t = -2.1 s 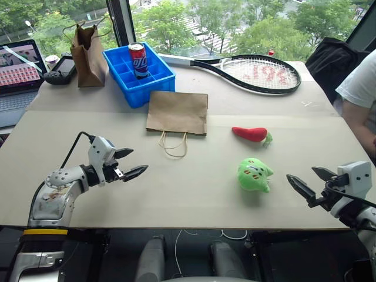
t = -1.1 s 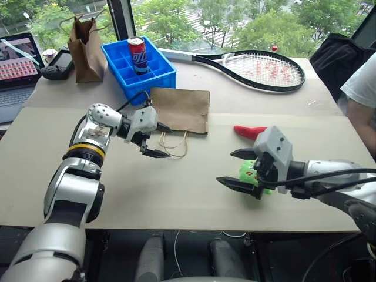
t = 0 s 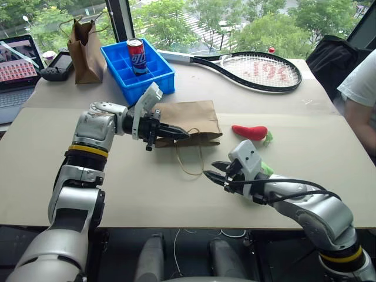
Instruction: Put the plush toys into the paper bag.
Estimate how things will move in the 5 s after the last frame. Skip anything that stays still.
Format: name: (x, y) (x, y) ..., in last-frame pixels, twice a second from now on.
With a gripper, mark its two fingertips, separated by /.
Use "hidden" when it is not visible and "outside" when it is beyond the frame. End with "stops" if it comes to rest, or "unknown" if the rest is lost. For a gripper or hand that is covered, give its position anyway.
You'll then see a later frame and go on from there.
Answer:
brown paper bag: (186, 124) (191, 133) (190, 135) (180, 134) (174, 135) (177, 141) (181, 146) (181, 145) (178, 146) (173, 148) (182, 142)
green plush toy: (254, 175) (252, 171) (251, 170) (252, 170) (252, 171) (251, 172) (252, 176) (259, 165) (233, 157) (182, 157) (187, 155)
left gripper: (189, 135)/(190, 137) (200, 126)/(200, 128) (208, 98)/(208, 100) (210, 72)/(210, 74) (212, 71)/(212, 73) (219, 95)/(219, 97) (225, 105)/(225, 106) (225, 107)/(225, 109) (230, 109)/(230, 111) (238, 110)/(238, 112) (231, 107)/(231, 109)
right gripper: (211, 163)/(203, 172) (203, 152)/(202, 154) (197, 150)/(196, 152) (192, 153)/(191, 155) (193, 155)/(192, 157) (209, 145)/(204, 149) (246, 152)/(234, 162) (264, 159)/(257, 167) (236, 152)/(232, 157) (182, 151)/(179, 155) (190, 142)/(178, 153)

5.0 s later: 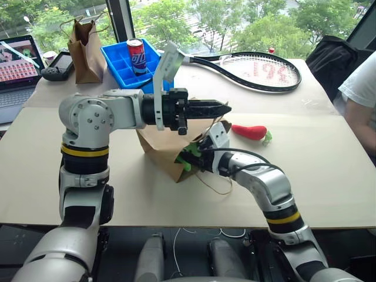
brown paper bag: (182, 142) (185, 135) (183, 135) (182, 136) (178, 137) (173, 141) (174, 142) (174, 141) (174, 139) (175, 138) (180, 135)
green plush toy: (187, 155) (190, 146) (188, 146) (187, 147) (184, 147) (180, 150) (183, 149) (183, 148) (185, 146) (188, 143) (193, 138)
red carrot plush toy: (251, 133) (251, 133) (251, 134) (250, 137) (232, 144) (191, 140) hidden hidden (196, 134) (198, 133) (201, 127)
left gripper: (231, 107)/(231, 109) (217, 105)/(217, 107) (215, 104)/(215, 106) (215, 103)/(215, 105) (221, 103)/(221, 105) (232, 105)/(232, 107) (230, 105)/(230, 106) (226, 105)/(226, 107) (223, 105)/(223, 107) (221, 104)/(221, 106) (209, 91)/(210, 93)
right gripper: (190, 142)/(178, 153) (237, 140)/(220, 156) (255, 133)/(244, 142) (252, 132)/(248, 136) (233, 139)/(230, 143) (188, 132)/(186, 136) (186, 122)/(183, 128) (194, 137)/(192, 140) (209, 156)/(205, 162) (217, 165)/(208, 178) (221, 144)/(220, 146)

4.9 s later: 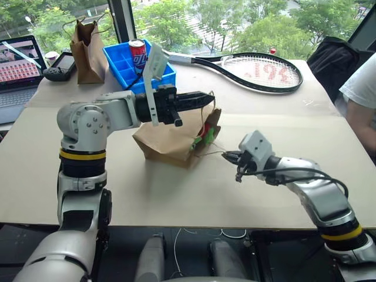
brown paper bag: (177, 135) (189, 137) (193, 130) (187, 132) (187, 136) (187, 136) (188, 136) (188, 135) (196, 137) (217, 141) (214, 155)
green plush toy: (194, 136) (189, 143) (190, 133) (185, 135) (186, 140) (186, 140) (186, 140) hidden hidden hidden hidden
red carrot plush toy: (203, 128) (193, 125) (198, 117) (194, 119) (191, 123) (191, 123) (191, 123) hidden hidden hidden hidden
left gripper: (214, 96)/(214, 98) (191, 69)/(192, 70) (196, 46)/(196, 48) (198, 53)/(199, 55) (169, 64)/(182, 76) (157, 116)/(165, 135) (161, 139)/(175, 158) (169, 136)/(188, 152) (180, 140)/(183, 142) (189, 130)/(191, 133) (182, 135)/(187, 147)
right gripper: (223, 153)/(222, 155) (214, 109)/(213, 112) (222, 94)/(220, 97) (219, 104)/(217, 106) (226, 89)/(214, 116) (233, 128)/(228, 139) (207, 144)/(205, 146) (184, 143)/(183, 145) (206, 149)/(204, 151) (261, 166)/(260, 167) (281, 170)/(279, 172)

